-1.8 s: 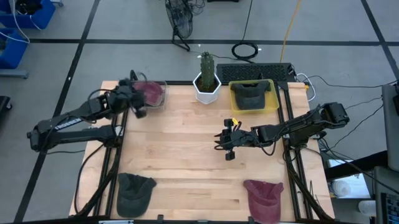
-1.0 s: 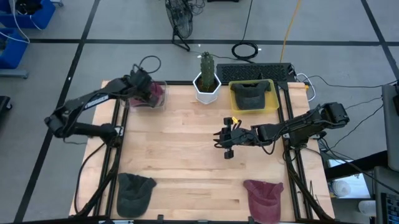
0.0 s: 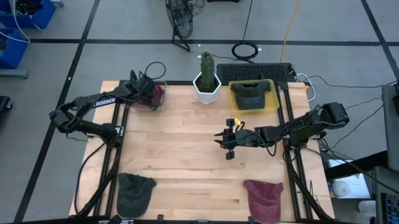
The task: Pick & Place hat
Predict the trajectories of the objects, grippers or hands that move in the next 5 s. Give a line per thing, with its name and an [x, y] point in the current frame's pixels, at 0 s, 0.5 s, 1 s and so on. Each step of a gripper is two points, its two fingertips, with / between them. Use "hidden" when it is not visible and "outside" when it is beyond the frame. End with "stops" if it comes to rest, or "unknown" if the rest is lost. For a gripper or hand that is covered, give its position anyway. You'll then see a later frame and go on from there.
robot's left gripper: [149, 101]/[150, 101] [151, 99]/[151, 99] [145, 92]/[146, 93] [142, 103]/[142, 104] [148, 105]/[148, 106] [147, 101]/[148, 101] [145, 94]/[146, 95] [160, 88]/[160, 90] [160, 115]/[160, 117] [152, 111]/[153, 113] [146, 105]/[147, 107]

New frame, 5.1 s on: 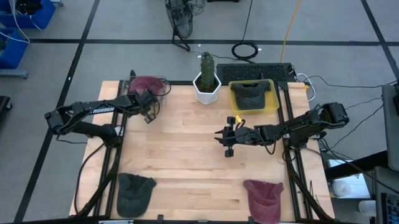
maroon cap: [264, 200] [264, 200] [264, 200] [264, 200] [264, 200] [264, 200] [264, 200] [264, 200] [264, 199] [258, 192] [226, 163]
robot's left gripper: [146, 105]/[146, 106] [144, 107]/[145, 109] [158, 110]/[159, 112] [188, 108]/[188, 109] [185, 103]/[185, 105] [182, 105]/[183, 107] [183, 110]/[183, 111] [185, 119]/[185, 121] [186, 125]/[186, 126] [186, 122]/[186, 124] [186, 121]/[187, 123]
robot's right gripper: [213, 136]/[213, 133] [213, 136]/[213, 133] [213, 136]/[213, 133] [223, 143]/[223, 139] [241, 170]/[240, 165] [260, 197]/[261, 188] [266, 205]/[267, 196] [271, 209]/[270, 200] [272, 208]/[271, 201] [265, 196]/[265, 195] [231, 164]/[231, 164]

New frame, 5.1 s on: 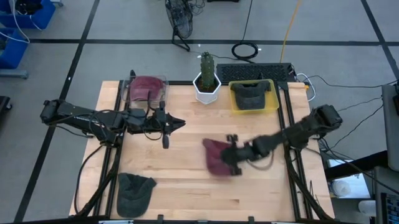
maroon cap: [220, 157] [208, 150] [199, 144] [199, 144] [199, 144] [199, 144] [199, 142] [199, 139] [199, 133] [198, 128] [197, 124]
robot's left gripper: [186, 121]/[187, 123] [185, 126]/[185, 128] [183, 134]/[183, 135] [193, 136]/[194, 142] [206, 147]/[205, 158] [206, 160]/[206, 169] [203, 156]/[203, 166] [202, 149]/[202, 157] [200, 144]/[201, 151] [197, 138]/[199, 144] [197, 138]/[197, 138]
robot's right gripper: [222, 157]/[222, 157] [200, 143]/[200, 143] [199, 142]/[199, 137] [223, 145]/[223, 139] [233, 143]/[233, 137] [235, 137]/[236, 130] stops

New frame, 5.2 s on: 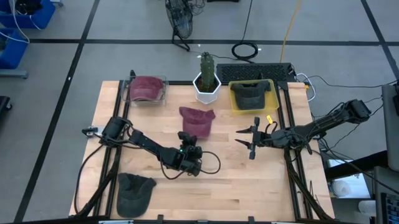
maroon cap: [197, 123] [195, 123] [174, 108] [148, 95] [136, 90] [138, 89] [140, 86] [141, 87] [142, 88] stops
robot's left gripper: [197, 136]/[197, 137] [191, 132]/[191, 133] [168, 112]/[168, 112] [147, 94]/[147, 94] [137, 90]/[137, 91] [139, 88]/[139, 89] [144, 85]/[144, 85] [146, 88]/[146, 88] [145, 92]/[145, 92] stops

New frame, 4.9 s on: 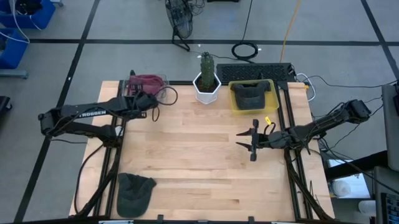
robot's left gripper: [142, 93]/[143, 95] [143, 95]/[143, 97] [143, 93]/[144, 102] [147, 100]/[151, 108] [142, 88]/[142, 88] [145, 95]/[145, 95] [145, 94]/[145, 94] [140, 87]/[140, 87] [142, 92]/[142, 92] [144, 95]/[144, 95] [145, 97]/[145, 97]

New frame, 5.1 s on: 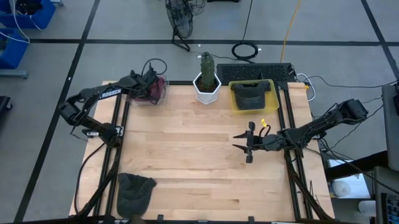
robot's left gripper: [144, 98]/[144, 98] [142, 99]/[142, 99] [138, 97]/[138, 97] [143, 93]/[144, 93] [134, 109]/[135, 109] [129, 106]/[129, 106] [127, 105]/[127, 105] [129, 103]/[130, 103] [129, 103]/[130, 103] [132, 104]/[132, 105] [135, 119]/[136, 120]

